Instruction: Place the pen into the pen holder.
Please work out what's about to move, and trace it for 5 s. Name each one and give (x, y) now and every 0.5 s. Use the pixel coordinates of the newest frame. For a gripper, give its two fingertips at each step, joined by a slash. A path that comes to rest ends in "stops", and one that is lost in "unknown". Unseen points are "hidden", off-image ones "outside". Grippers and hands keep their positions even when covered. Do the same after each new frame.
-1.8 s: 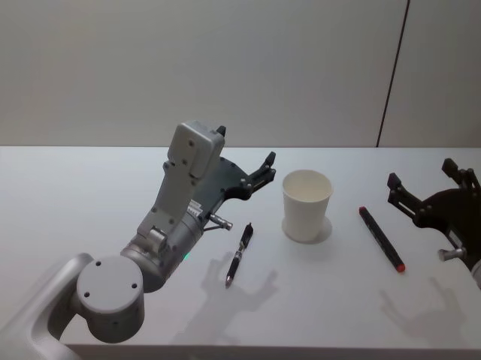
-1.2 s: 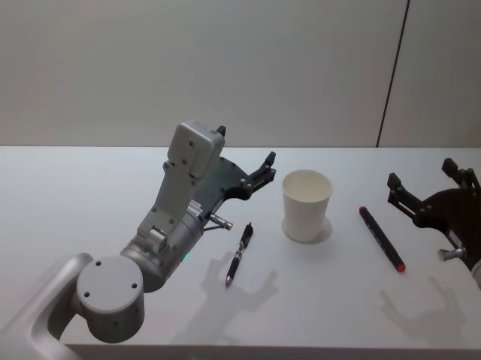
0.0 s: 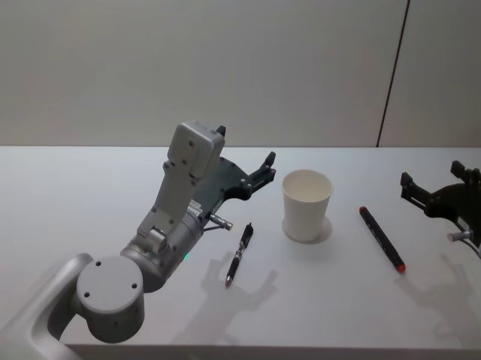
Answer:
black marker with red ends: (382, 238) (382, 238) (382, 238) (382, 238) (382, 238) (382, 238) (382, 238) (383, 238) (386, 228) (388, 207) (381, 177)
right gripper: (405, 175)/(455, 163) (397, 188)/(444, 177) (388, 200)/(432, 190) (377, 209)/(421, 199) (366, 217)/(410, 209) (357, 225)/(399, 217) (358, 230)/(392, 224) (369, 234)/(387, 230) (377, 224)/(387, 221) (380, 203)/(390, 199) (374, 171)/(384, 168)

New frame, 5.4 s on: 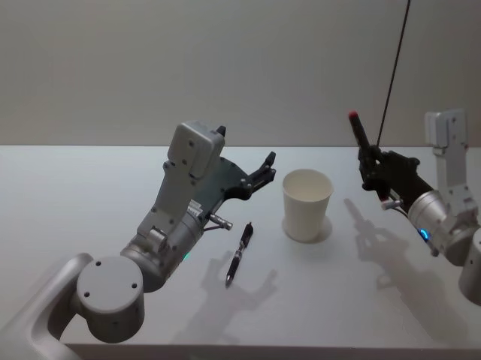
black marker with red ends: (368, 156) (340, 135) (325, 137) (312, 142) (303, 165) (295, 195) (301, 199) stops
right gripper: (362, 149)/(371, 146) (334, 130)/(343, 126) (320, 133)/(329, 129) (307, 138)/(316, 134) (297, 143)/(310, 136) (289, 146)/(311, 134) (288, 145)/(322, 127) (312, 132)/(351, 118) (342, 117)/(384, 108) (387, 125)/(432, 122) (415, 146)/(461, 145)

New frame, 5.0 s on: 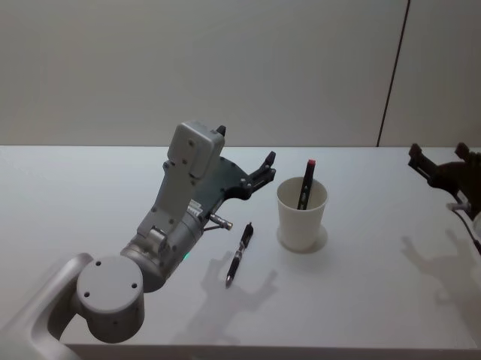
black and silver ballpoint pen: (239, 254) (239, 254) (239, 254) (239, 254) (239, 254) (239, 254) (239, 254) (239, 254) (236, 253) (231, 251) (225, 243)
left gripper: (222, 128)/(273, 154) (223, 129)/(273, 155) (225, 141)/(273, 163) (224, 166)/(270, 183) (221, 196)/(265, 207) (215, 220)/(258, 232) (209, 237)/(253, 251) (208, 247)/(247, 261) (215, 253)/(238, 262) (224, 258)/(230, 261) (218, 250)/(225, 253)
right gripper: (415, 146)/(461, 145) (425, 155)/(471, 154) (428, 158)/(475, 158) stops

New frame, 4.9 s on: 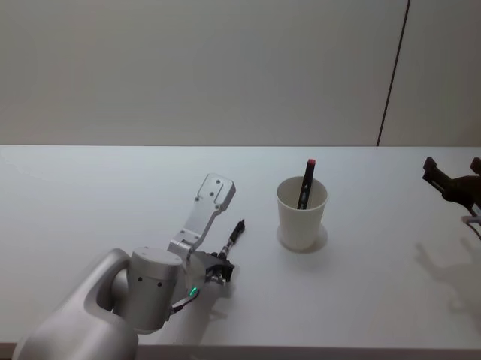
black and silver ballpoint pen: (227, 248) (219, 221) (227, 189) (239, 156) (250, 123) (271, 114) (284, 113) (287, 113) (291, 114) stops
left gripper: (220, 256)/(227, 259) (211, 229)/(218, 232) (218, 200)/(224, 202) (228, 169)/(234, 172) (238, 139)/(245, 142) (257, 129)/(263, 132) (268, 128)/(274, 131) (270, 128)/(276, 132) stops
right gripper: (429, 159)/(476, 159) (429, 159)/(476, 159) (429, 159)/(476, 159) (429, 159)/(476, 159) (429, 159)/(476, 159) (429, 159)/(476, 159) (427, 158)/(475, 158) (423, 157)/(470, 155) (419, 155)/(465, 151) (405, 148)/(447, 139) (390, 140)/(424, 127)

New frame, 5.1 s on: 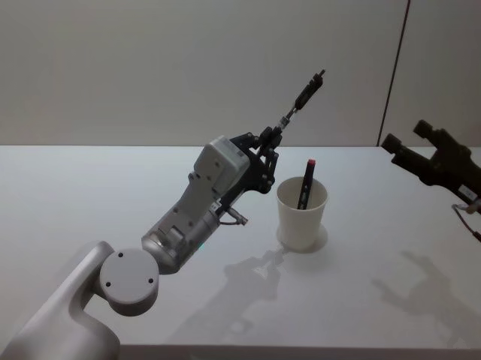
right gripper: (387, 139)/(419, 124) (371, 120)/(392, 108) (357, 104)/(376, 94) (342, 93)/(363, 88) (329, 89)/(354, 88) (318, 91)/(346, 92) (307, 91)/(339, 95) (296, 87)/(331, 93) (285, 79)/(322, 89) (280, 83)/(310, 90) (286, 88)/(300, 91)

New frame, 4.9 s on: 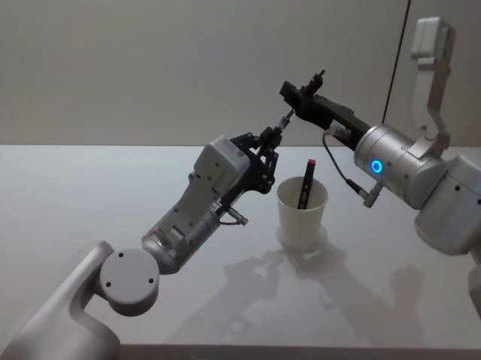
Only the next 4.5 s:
black and silver ballpoint pen: (292, 114) (290, 113) (291, 112) (295, 111) (301, 109) (319, 106) (331, 110) (331, 119) (325, 175) (312, 198)
left gripper: (274, 128)/(280, 132) (274, 128)/(280, 132) (268, 124)/(286, 137) (260, 119)/(293, 143) (254, 115)/(298, 148) stops
right gripper: (283, 87)/(302, 90) (287, 89)/(297, 92) (288, 89)/(298, 91) (292, 87)/(301, 89) (297, 84)/(306, 87) (315, 82)/(324, 83) (327, 85)/(336, 87) (327, 94)/(337, 95) (316, 98)/(340, 98) (305, 97)/(348, 97)

